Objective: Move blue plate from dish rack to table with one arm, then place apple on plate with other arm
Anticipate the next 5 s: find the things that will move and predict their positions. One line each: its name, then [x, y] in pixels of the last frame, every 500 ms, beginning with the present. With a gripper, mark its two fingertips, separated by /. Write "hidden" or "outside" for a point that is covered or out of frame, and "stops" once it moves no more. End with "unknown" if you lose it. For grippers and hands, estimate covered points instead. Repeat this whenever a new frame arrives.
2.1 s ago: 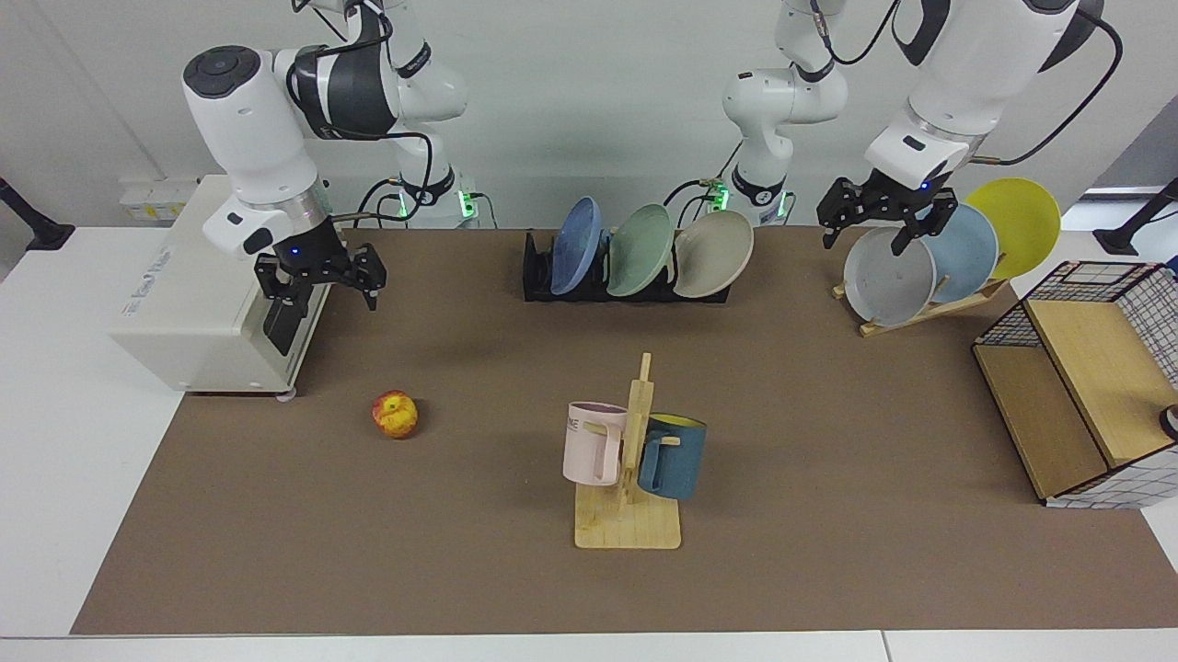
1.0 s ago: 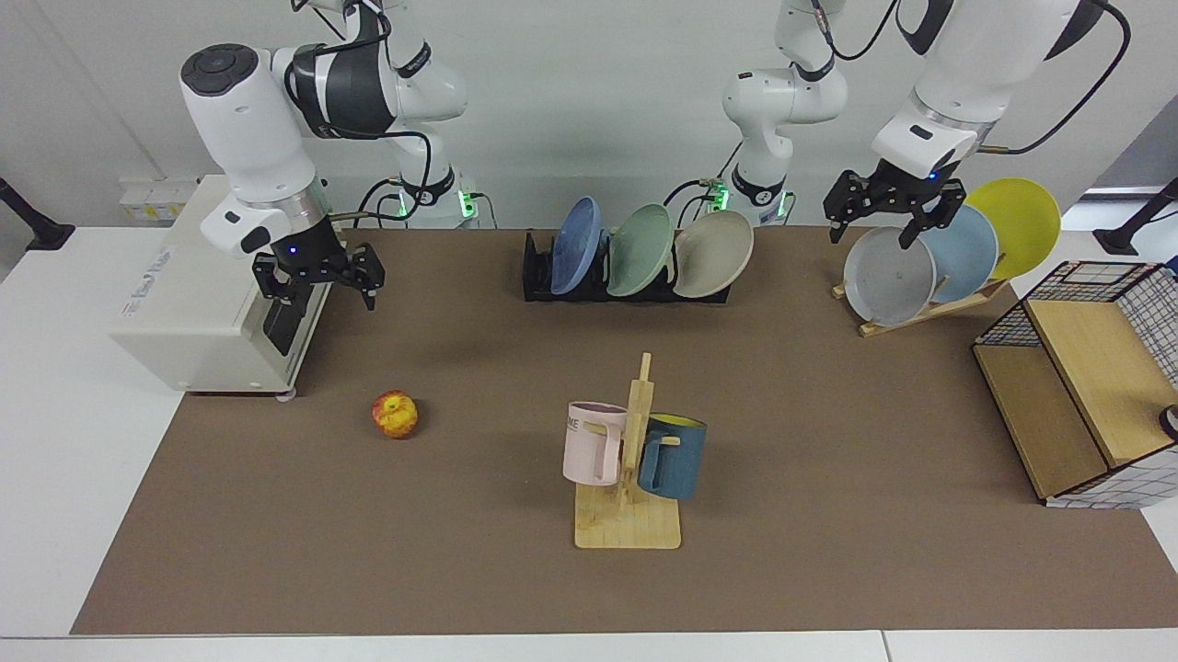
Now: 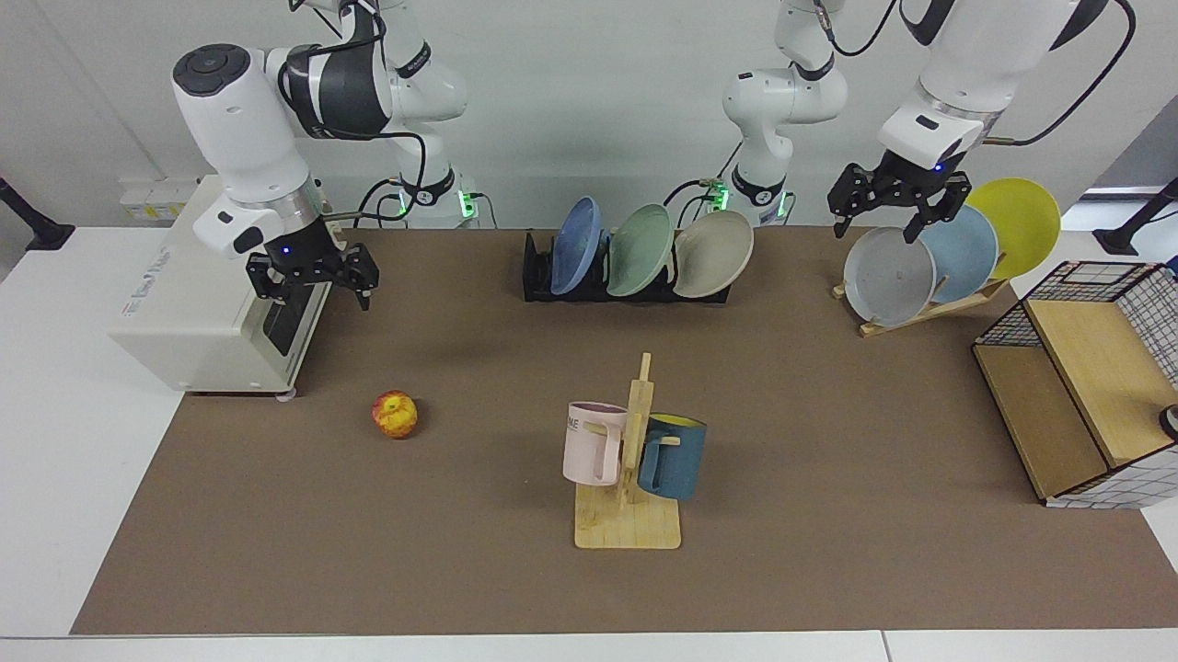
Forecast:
blue plate: [576, 246] [576, 246] [576, 246] [576, 246] [576, 247] [574, 250] [571, 250] [574, 248] [633, 276] [665, 326] [670, 342]
left gripper: [285, 314]/[364, 309] [284, 313]/[363, 309] [283, 313]/[363, 309] [283, 313]/[363, 309] [283, 315]/[363, 311] [282, 323]/[363, 320] [363, 441]/[427, 432] [364, 443]/[425, 434] [375, 434]/[416, 427] [383, 436]/[427, 430] [381, 432]/[427, 427]
right gripper: [837, 237]/[909, 243] [785, 229]/[855, 241] [726, 229]/[793, 244] [636, 233]/[697, 248] [590, 232]/[642, 247] [568, 232]/[603, 241] [576, 230]/[595, 235] [585, 223]/[602, 228] [650, 245]/[665, 254] [698, 299]/[705, 313] [712, 318]/[714, 335]

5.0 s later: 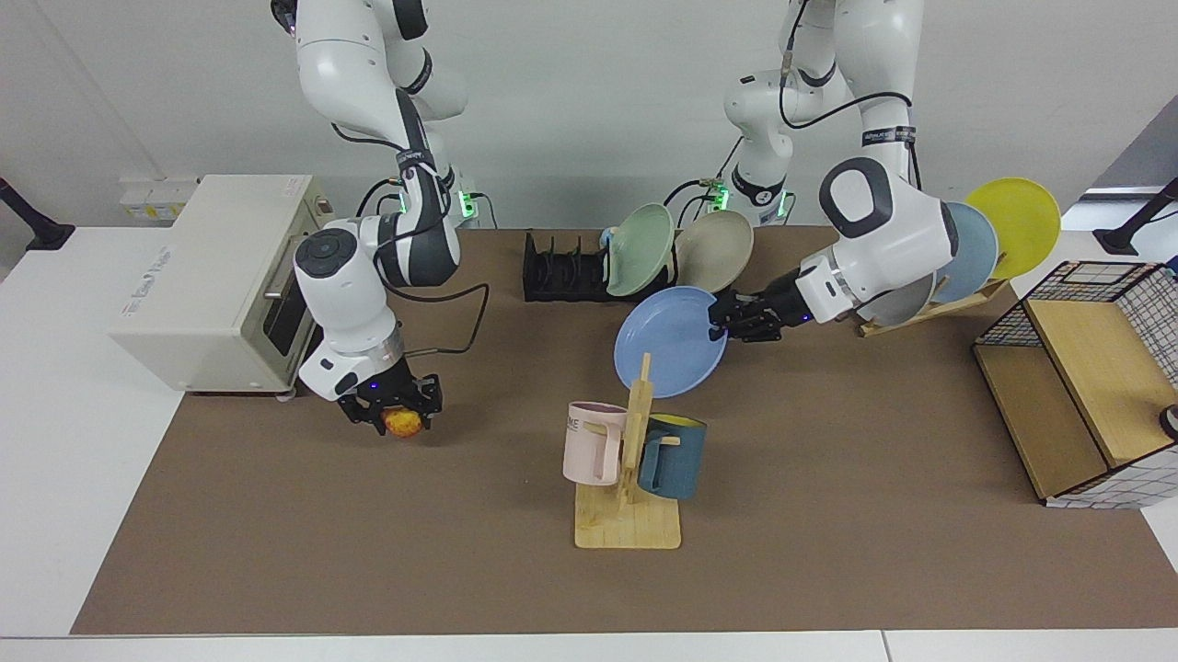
blue plate: [670, 342] [644, 360] [619, 368] [603, 374] stops
red-yellow apple: [401, 417] [402, 377] [431, 365] [443, 362] [521, 360] [593, 356] [602, 359] stops
left gripper: [381, 432]/[427, 427] [380, 393]/[428, 388] [409, 380]/[456, 376] [420, 377]/[466, 373] [499, 374]/[543, 371] [573, 370]/[615, 367] [584, 373]/[624, 370] [580, 378]/[630, 375] [500, 364]/[564, 361] [350, 313]/[425, 311] [288, 283]/[371, 281]
right gripper: [712, 318]/[714, 335] [685, 341]/[686, 354] [659, 345]/[661, 358] [647, 347]/[652, 362] [682, 337]/[716, 354] [758, 282]/[818, 299] [794, 249]/[864, 259] [809, 244]/[879, 252] [823, 241]/[894, 248] [835, 237]/[907, 245] [840, 237]/[912, 245]

